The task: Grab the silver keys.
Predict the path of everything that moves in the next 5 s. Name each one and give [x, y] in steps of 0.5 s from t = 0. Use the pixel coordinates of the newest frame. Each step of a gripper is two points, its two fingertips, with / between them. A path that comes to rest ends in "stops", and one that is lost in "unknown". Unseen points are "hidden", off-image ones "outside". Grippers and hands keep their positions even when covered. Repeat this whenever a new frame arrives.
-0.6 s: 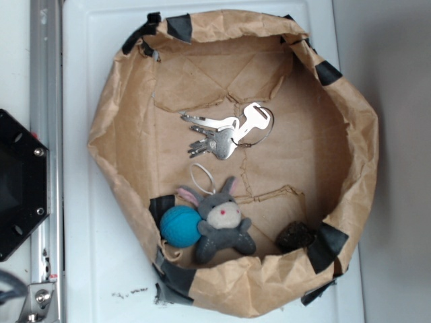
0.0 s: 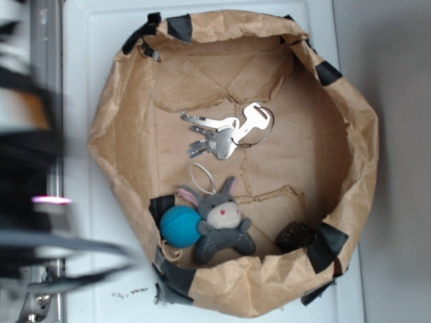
black robot gripper: outside outside [237, 176]/[222, 81] [257, 174]/[243, 85] [268, 182]/[255, 101] [271, 178]/[254, 103] [273, 172]/[252, 105] [272, 166]/[250, 105] [268, 157]/[248, 102] [237, 147]/[221, 111] [227, 140]/[217, 118]

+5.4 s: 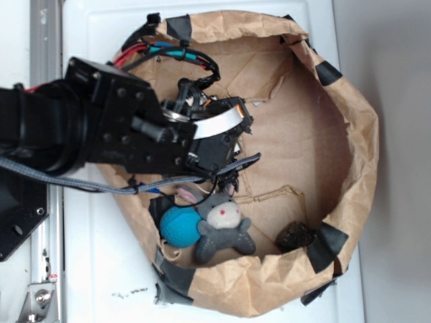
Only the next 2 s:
black robot gripper: [218, 135]/[213, 123] [237, 128]/[232, 115] [257, 121]/[253, 108] [276, 118]/[271, 104] [279, 123]/[275, 109]

